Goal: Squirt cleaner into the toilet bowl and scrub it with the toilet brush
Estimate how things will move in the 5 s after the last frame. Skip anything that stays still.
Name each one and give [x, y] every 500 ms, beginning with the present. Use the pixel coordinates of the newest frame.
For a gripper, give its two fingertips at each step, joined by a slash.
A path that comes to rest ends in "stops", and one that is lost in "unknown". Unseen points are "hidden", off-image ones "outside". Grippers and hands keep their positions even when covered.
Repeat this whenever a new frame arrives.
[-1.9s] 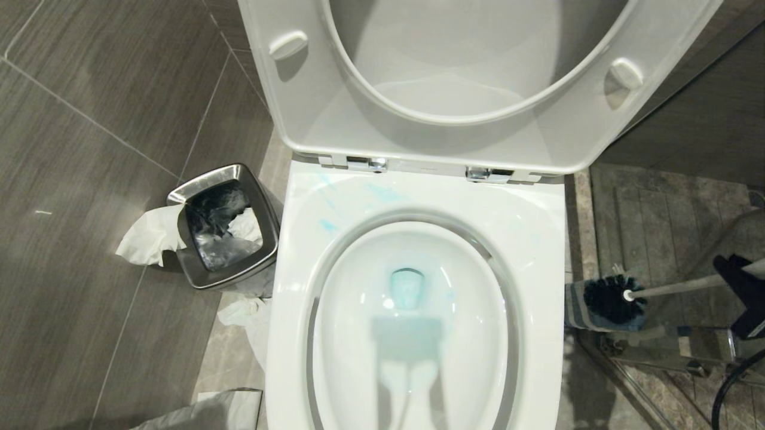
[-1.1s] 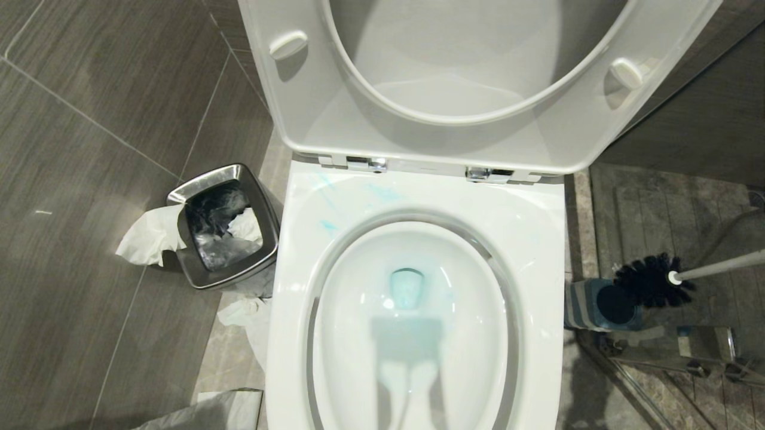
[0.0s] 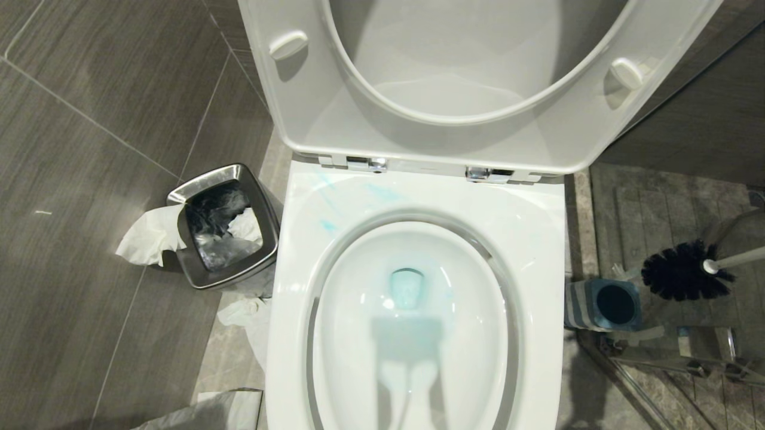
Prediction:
toilet brush with white handle and dark bristles: [699, 270] [698, 270] [699, 272] [701, 273] [709, 288] [714, 283] [695, 250] [631, 240] [538, 245] [465, 265] [436, 284]
robot's right gripper: outside outside outside outside outside outside outside [645, 137]/[660, 134] [519, 166]/[531, 165] [468, 211]/[478, 210] [440, 236]/[449, 235]

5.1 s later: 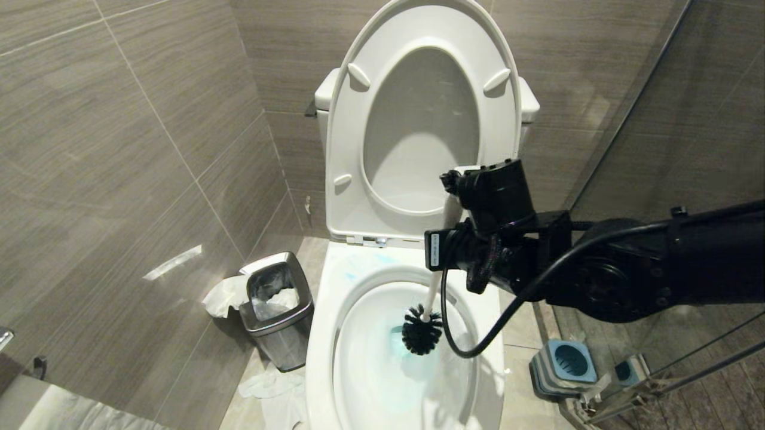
toilet brush with white handle and dark bristles: [433, 287] [422, 297] [416, 304] [428, 300] [422, 303] [415, 303] [426, 287] [420, 289] [406, 305] [411, 281] [411, 268]
robot's right gripper: [438, 238]/[447, 237] [423, 259]/[430, 259] [418, 282]/[425, 282] [429, 267]/[437, 266] [422, 271]/[430, 270] [411, 280]/[419, 279] [432, 247]/[441, 246] [421, 256]/[429, 255] [401, 271]/[408, 270] [406, 249]/[414, 249] [428, 232]/[437, 232]

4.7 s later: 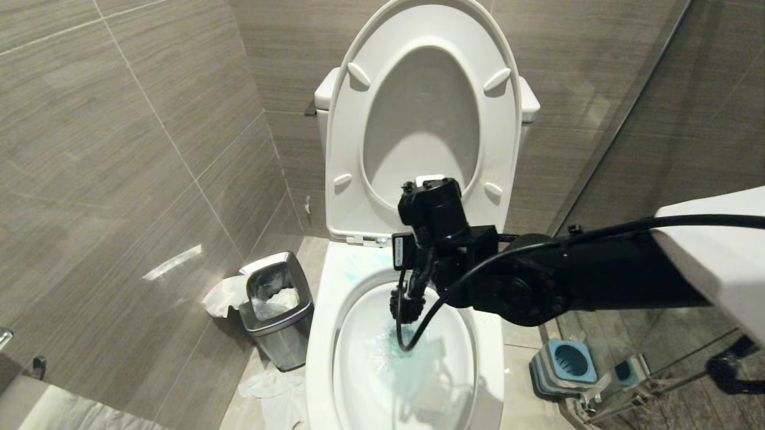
toilet brush with white handle and dark bristles: [415, 268] [408, 269] [402, 270] [380, 288] [398, 341] [442, 332] [446, 295] [412, 274] [376, 313] [433, 348] [457, 307]
robot's right gripper: [415, 236]/[424, 236] [426, 236]/[435, 235] [408, 235]/[416, 236] [372, 257]/[381, 257] [383, 303]/[393, 301] [447, 304]/[457, 303] [459, 252]/[468, 253] [414, 240]/[423, 240] [372, 276]/[381, 275] [416, 319]/[426, 317] [473, 278]/[483, 278]

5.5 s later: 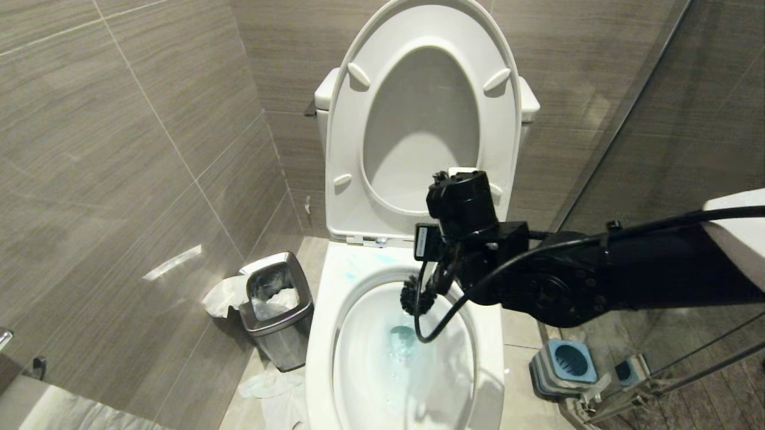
toilet brush with white handle and dark bristles: [433, 260] [383, 286] [381, 344] [441, 344] [431, 326] [402, 307] [387, 297] [393, 301] [397, 314] [408, 297] [409, 311]
robot's right gripper: [438, 229]/[447, 229] [381, 252]/[390, 251] [371, 309]/[380, 307] [437, 315]/[447, 313] [460, 270]/[469, 270] [413, 245]/[422, 244] [384, 269]/[392, 267] [398, 259]/[406, 258] [394, 283]/[401, 282] [406, 263]/[414, 261] [405, 277]/[414, 276]

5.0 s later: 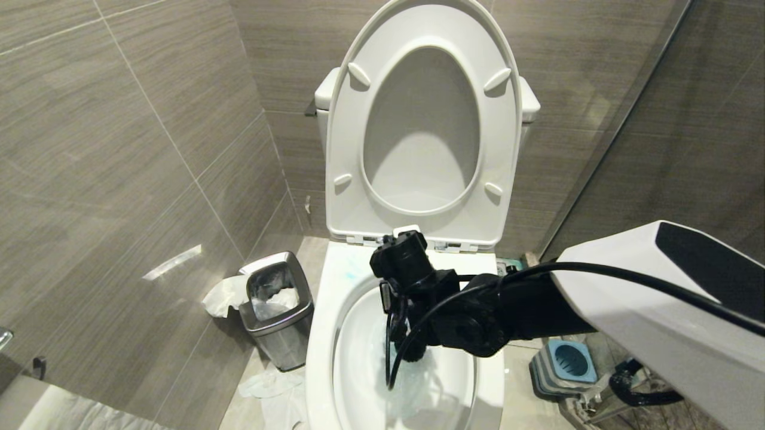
toilet brush with white handle and dark bristles: [409, 311] [407, 313] [434, 291] [420, 331] [391, 343] [381, 297] [409, 289] [418, 335] [418, 339] [420, 314] [422, 289]
robot's right gripper: [405, 277]/[414, 276] [405, 281]/[413, 280] [431, 259]/[441, 257] [433, 288]/[443, 286] [385, 311]/[395, 309] [373, 265]/[382, 264] [410, 250]/[418, 249] [425, 298]/[434, 297] [386, 318]/[396, 316] [393, 260]/[402, 260] [423, 255]/[431, 254]

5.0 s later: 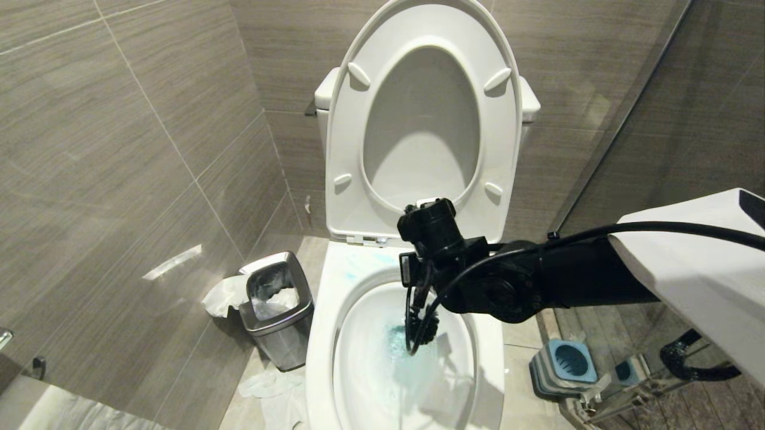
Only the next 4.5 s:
toilet brush with white handle and dark bristles: [422, 289] [415, 321] [406, 342] [383, 288] [400, 275] [410, 276] [413, 282] [409, 297] [406, 309] [411, 296]
robot's right gripper: [423, 255]/[431, 254] [434, 289]/[442, 287] [398, 309]/[407, 306] [376, 256]/[384, 254] [396, 239]/[404, 238] [406, 235]/[415, 233] [411, 244]/[420, 242] [408, 256]/[416, 255] [408, 274]/[415, 273] [412, 251]/[419, 250]

